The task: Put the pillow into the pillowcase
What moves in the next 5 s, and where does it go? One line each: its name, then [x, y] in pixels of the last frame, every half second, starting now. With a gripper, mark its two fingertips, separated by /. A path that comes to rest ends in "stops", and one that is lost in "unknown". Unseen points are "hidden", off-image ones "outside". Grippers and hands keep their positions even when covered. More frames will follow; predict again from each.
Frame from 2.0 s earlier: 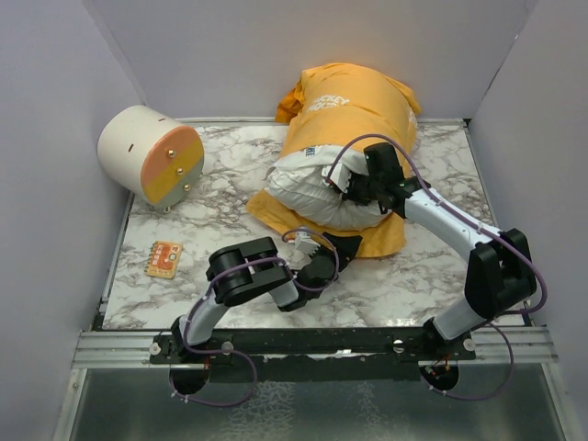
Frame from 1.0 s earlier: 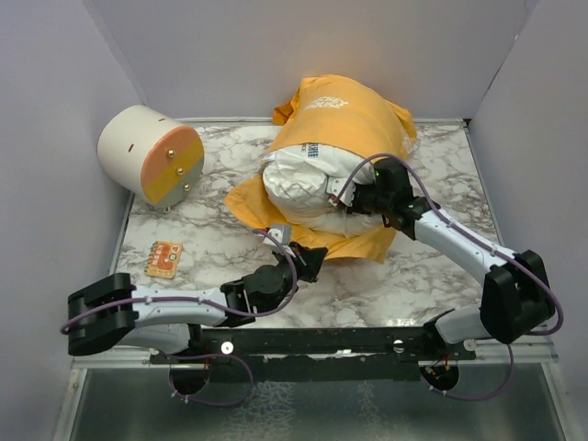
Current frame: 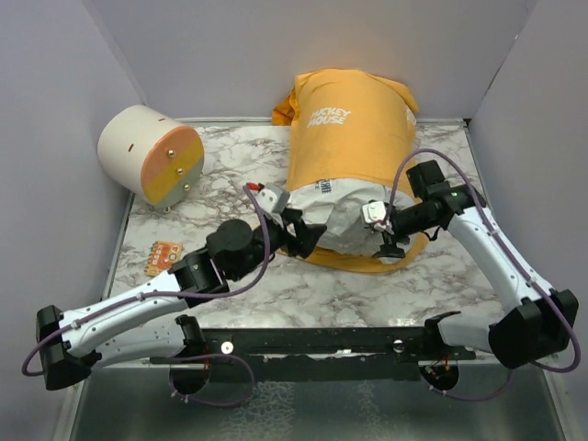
white pillow: [350, 166] [351, 168] [351, 170] [351, 172] [348, 174] [345, 175] [364, 173] [365, 173] [366, 173] [368, 171] [369, 168]
orange Mickey Mouse pillowcase: [350, 159] [350, 159] [350, 160] [350, 160] [348, 161] [345, 163] [362, 160] stops
robot's left gripper: [306, 213]/[327, 227] [292, 168]/[316, 180] [294, 193]/[314, 202] [282, 211]/[302, 217] [282, 219]/[300, 222] [298, 207]/[302, 207] [317, 199]/[318, 199] [295, 203]/[309, 206] [263, 229]/[281, 229] [273, 233]/[289, 231] [275, 234]/[292, 227]
robot's right gripper: [372, 255]/[365, 227] [408, 206]/[419, 184] [415, 204]/[427, 188] [416, 194]/[427, 176] [416, 193]/[428, 179] [381, 210]/[384, 204] [361, 246]/[361, 241] [360, 253]/[351, 213] [328, 247]/[315, 215] [326, 201]/[326, 197] [329, 197]/[330, 194]

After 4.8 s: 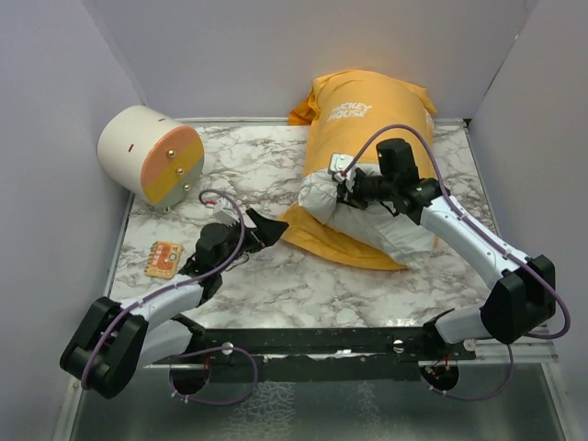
white pillow: [369, 168] [368, 168] [368, 168] [366, 169] [360, 173] [367, 166] [367, 170] [369, 171] [369, 172] [366, 172] [359, 175]
orange Mickey Mouse pillowcase: [364, 160] [364, 160] [365, 159] [364, 160] [359, 162] [364, 160] [365, 161] [366, 162] [365, 163] [358, 166] [350, 169]
robot's left gripper: [270, 229]/[288, 223] [287, 242]/[304, 233] [305, 233]/[324, 223] [321, 225]/[321, 224] [313, 223]/[313, 223] [295, 213]/[295, 213] [279, 231]/[298, 233] [279, 224]/[301, 228] [305, 224]/[306, 225] [307, 220]/[307, 220] [305, 244]/[305, 244]
robot's right gripper: [332, 196]/[332, 193] [328, 193]/[328, 190] [327, 194]/[327, 192] [327, 195]/[328, 192] [317, 211]/[318, 208] [333, 191]/[334, 188] [330, 220]/[333, 199] [333, 231]/[331, 200] [319, 222]/[320, 206] [343, 172]/[344, 169] [326, 231]/[321, 206]

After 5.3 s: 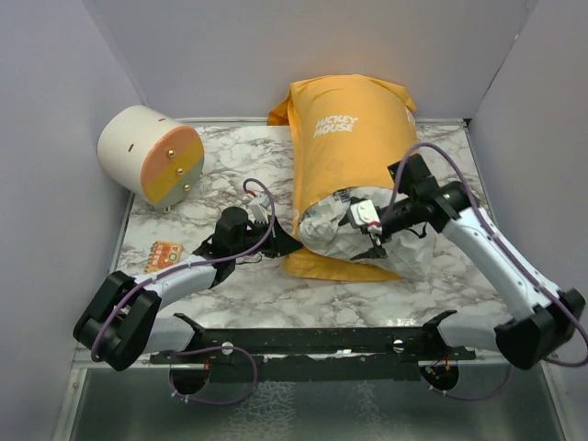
white pillow: [356, 179] [339, 173] [322, 166] [323, 172] [325, 178] [324, 177] [322, 176] [317, 170] [312, 164] [307, 160] [304, 157]
orange Mickey Mouse pillowcase: [348, 170] [332, 171] [315, 173] [316, 172] [317, 171] [316, 170] [316, 170] [313, 168] [311, 167] [308, 165] [306, 163]
robot's left gripper: [303, 245]/[303, 245] [302, 247]/[302, 247] [287, 255]/[287, 255] [285, 255]/[293, 257] [272, 242]/[288, 248] [363, 240]/[374, 268] [389, 242]/[376, 270] [374, 218]/[374, 219] [362, 210]/[362, 211] [348, 193]/[349, 194] [340, 190]/[341, 190]
robot's right gripper: [350, 258]/[338, 225] [362, 234]/[363, 223] [335, 214]/[337, 199] [370, 210]/[374, 176] [406, 218]/[418, 195] [392, 229]/[401, 212] [389, 224]/[390, 223] [390, 226]/[392, 219] [384, 224]/[385, 221] [384, 222]/[384, 220] [379, 232]/[380, 222]

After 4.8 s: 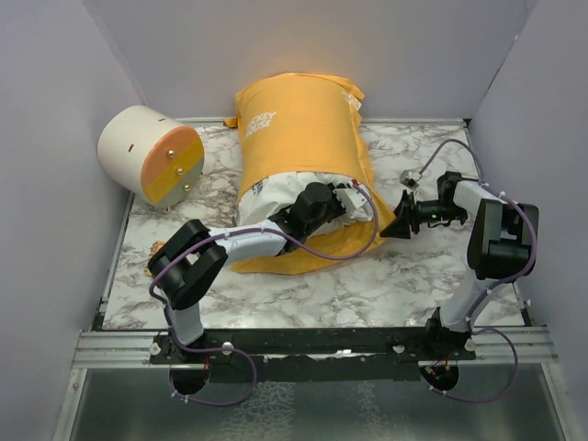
white pillow: [303, 158] [304, 156] [306, 155] [307, 153] [305, 152] [301, 149] [300, 154] [304, 163] [315, 172] [327, 178] [326, 178]
orange Mickey Mouse pillowcase: [305, 164] [307, 163] [308, 163] [310, 162] [311, 162] [308, 159] [306, 161] [308, 163] [314, 166] [320, 169] [320, 169]
robot's left gripper: [338, 190]/[339, 190] [342, 190]/[343, 191] [344, 168]/[345, 168] [342, 160]/[343, 161] [334, 161]/[344, 164] [313, 143]/[313, 143] [319, 161]/[335, 167] [338, 192]/[359, 216] [319, 196]/[340, 220] [267, 231]/[292, 243] [270, 229]/[289, 238]
robot's right gripper: [381, 233]/[382, 225] [370, 226]/[371, 218] [376, 224]/[376, 222] [381, 207]/[381, 205] [383, 208]/[384, 207] [385, 206]/[385, 205] [386, 212]/[387, 211] [398, 208]/[398, 207] [411, 203]/[412, 202] [413, 187]/[429, 161] [353, 243]/[343, 203]

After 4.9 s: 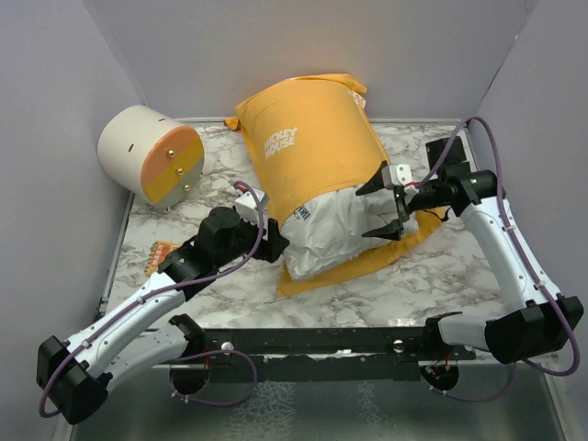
robot's left gripper: [268, 231]/[288, 240] [277, 210]/[293, 218] [286, 200]/[302, 210] [281, 200]/[300, 212] [260, 226]/[286, 235] [274, 261]/[293, 265] [288, 259]/[301, 261] [290, 257]/[299, 258] [296, 253]/[296, 253] stops
robot's right gripper: [361, 234]/[355, 193] [330, 233]/[330, 211] [331, 221]/[333, 208] [332, 220]/[335, 208] [338, 227]/[340, 207] [374, 197]/[380, 176] [425, 195]/[440, 177] [427, 208]/[440, 188] [431, 211]/[442, 188] [422, 223]/[431, 202] [414, 216]/[415, 215]

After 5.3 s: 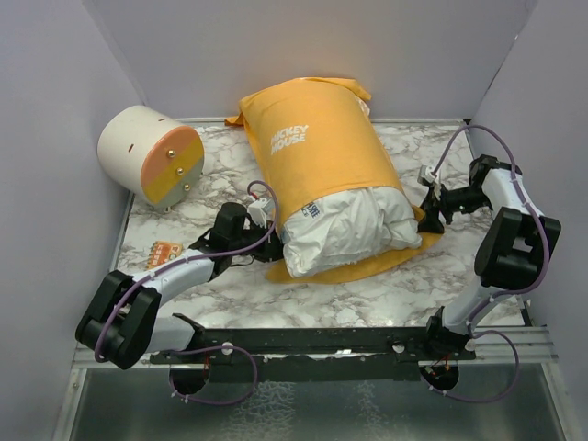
white pillow: [327, 178] [326, 177] [325, 175] [333, 149] [335, 122] [347, 112] [348, 139] [358, 111] [318, 126] [381, 122] [416, 119]
orange Mickey Mouse pillowcase: [322, 169] [320, 168] [318, 166] [327, 157] [328, 150] [331, 141] [327, 177] [343, 149] [310, 151] [364, 162] [395, 167]
robot's left gripper: [292, 253]/[292, 253] [291, 253]/[291, 253] [280, 237]/[280, 237] [267, 122]/[267, 122] [299, 60]/[299, 60] [302, 18]/[302, 18] [322, 36]/[322, 36] [312, 9]/[312, 9] [312, 10]/[312, 10] [351, 17]/[351, 17] [334, 4]/[334, 4]
robot's right gripper: [415, 229]/[417, 212] [412, 222]/[412, 221] [407, 208]/[407, 206] [416, 114]/[416, 112] [470, 55]/[471, 53] [473, 65]/[473, 63] [456, 69]/[457, 67] [444, 48]/[445, 46] [421, 62]/[422, 60] [436, 37]/[437, 36] [420, 51]/[421, 49]

